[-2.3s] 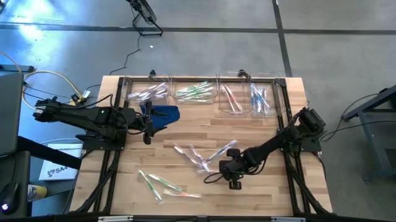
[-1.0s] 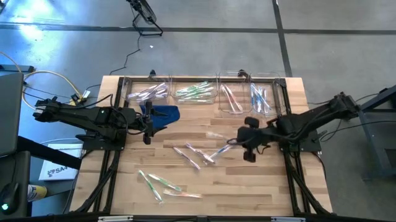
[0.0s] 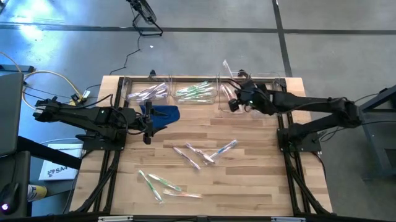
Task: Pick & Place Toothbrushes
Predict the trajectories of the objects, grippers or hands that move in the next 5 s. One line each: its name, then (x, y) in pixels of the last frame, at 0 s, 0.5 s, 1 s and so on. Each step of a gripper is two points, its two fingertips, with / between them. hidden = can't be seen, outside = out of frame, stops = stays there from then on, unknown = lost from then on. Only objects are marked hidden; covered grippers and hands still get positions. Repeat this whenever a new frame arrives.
wrapped orange toothbrush: (234, 80) (233, 85) (235, 92) (234, 96) stops
robot's right gripper: (236, 92)/(236, 91) (234, 95)/(234, 95) (239, 97)/(239, 97) (236, 99)/(241, 96) (232, 97)/(234, 95) (224, 114)/(224, 112) (219, 122)/(219, 120) (219, 126)/(219, 121) (225, 140)/(223, 132) (229, 147)/(226, 141) (230, 149)/(227, 142)

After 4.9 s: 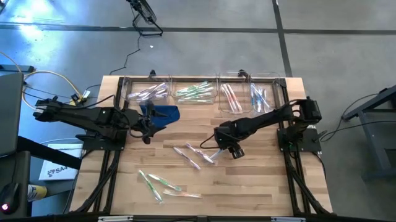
wrapped blue toothbrush: (222, 151) (222, 151) (222, 148) (222, 140) (224, 118) (244, 94) (256, 82) (259, 88) (261, 92) (261, 96) (262, 99)
wrapped purple toothbrush: (200, 154) (200, 153) (199, 151) (199, 145) (193, 138) stops
robot's right gripper: (230, 148)/(227, 142) (229, 148)/(227, 143) (229, 145)/(229, 145) (230, 140)/(230, 140) (231, 121)/(231, 121) (246, 97)/(246, 97) (258, 89)/(258, 89) (265, 95)/(265, 95) (267, 99)/(267, 99) (266, 98)/(270, 97) (263, 102)/(266, 101)

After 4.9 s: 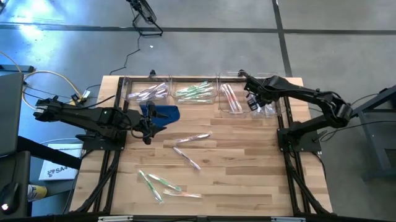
wrapped purple toothbrush: (193, 138) (193, 138) (193, 138) (193, 138) (193, 138) (193, 138) (193, 138) (193, 138) (194, 138) (195, 138) (191, 128)
robot's left gripper: (169, 117)/(167, 127) (169, 117)/(167, 127) (168, 117)/(167, 127) (168, 117)/(167, 127) (180, 117)/(180, 128) (183, 128)/(181, 138) (181, 137)/(180, 145) (181, 138)/(180, 146) (180, 140)/(180, 145) (181, 142)/(181, 143) (184, 133)/(183, 134)
robot's right gripper: (264, 101)/(268, 99) (260, 99)/(260, 99) (241, 89)/(241, 89) (234, 101)/(234, 101) (244, 121)/(244, 121) (242, 122)/(242, 122) (241, 123)/(241, 123) (238, 125)/(238, 125) stops

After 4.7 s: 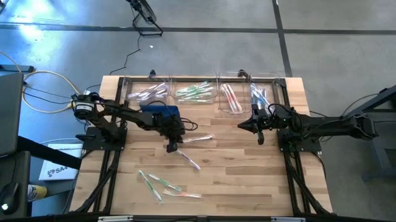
wrapped purple toothbrush: (196, 139) (189, 122) (163, 100) (149, 93) (145, 91) (142, 88) (146, 87) (150, 89) stops
robot's left gripper: (183, 142)/(183, 143) (178, 125)/(178, 126) (149, 98)/(149, 99) (133, 103)/(134, 104) (135, 95)/(136, 96) (133, 94)/(134, 94) (142, 95)/(143, 95) (145, 93)/(146, 95) (144, 91)/(147, 95) (148, 77)/(150, 81) (172, 97)/(170, 102)

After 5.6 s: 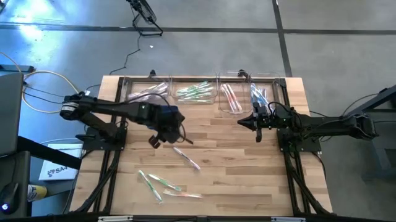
wrapped purple toothbrush: (187, 158) (187, 158) (187, 158) (187, 158) (187, 158) (187, 158) (187, 158) (188, 158) (189, 148) (189, 135) (178, 108)
robot's left gripper: (178, 133)/(174, 137) (184, 138)/(180, 143) (183, 145)/(179, 150) (184, 152)/(179, 156) (184, 153)/(179, 157) (187, 153)/(183, 157) (189, 155)/(185, 159) (187, 156)/(186, 157) (188, 154)/(187, 154) (188, 139)/(188, 140) (181, 110)/(180, 110)

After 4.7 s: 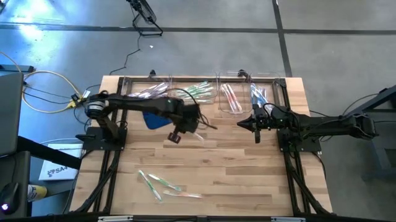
wrapped purple toothbrush: (189, 129) (170, 94) (152, 79) (143, 82) (144, 86) (147, 88) stops
robot's left gripper: (187, 131)/(187, 131) (171, 94)/(171, 95) (147, 74)/(147, 74) (147, 83)/(147, 84) (146, 81)/(146, 82) (144, 80)/(147, 83) (146, 80)/(148, 84) (152, 79)/(154, 84) (160, 105)/(159, 111) (170, 141)/(166, 146) (172, 164)/(168, 168)

